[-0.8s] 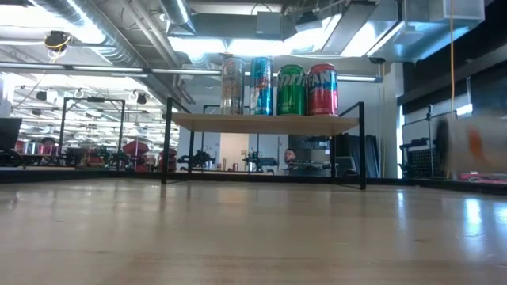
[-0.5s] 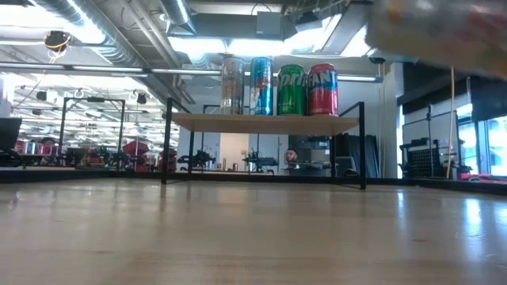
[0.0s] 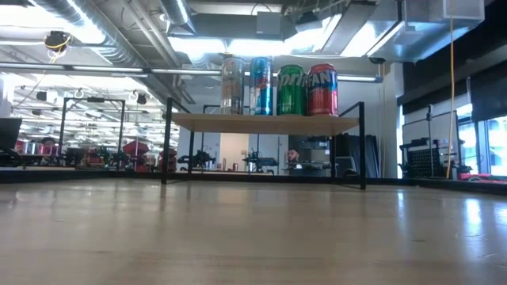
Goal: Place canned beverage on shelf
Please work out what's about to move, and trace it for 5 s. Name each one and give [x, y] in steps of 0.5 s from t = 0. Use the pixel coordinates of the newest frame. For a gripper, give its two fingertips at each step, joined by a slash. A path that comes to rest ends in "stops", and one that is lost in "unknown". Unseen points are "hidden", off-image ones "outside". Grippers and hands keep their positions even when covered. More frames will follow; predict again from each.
tall silver can with orange markings: hidden hidden hidden hidden [226, 11] [226, 58] [226, 78] stops
robot's left gripper: outside outside outside outside [236, 5]/outside [238, 69]/[247, 63] [235, 82]/[245, 76] [230, 64]/[242, 57] [194, 5]/outside outside [156, 40]/[155, 35]
robot's right gripper: outside outside outside outside outside outside/[323, 7] outside/[321, 18] outside/[322, 19] outside/[319, 17] outside/[338, 1] [399, 12]/[396, 19]

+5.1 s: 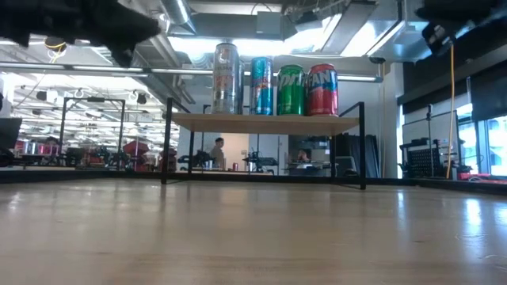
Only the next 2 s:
robot's left gripper: [160, 31]/[158, 27] [142, 52]/[139, 49] [128, 75]/[125, 72] stops
robot's right gripper: [419, 5]/[414, 12] [423, 44]/[418, 50] [415, 66]/[410, 70] stops

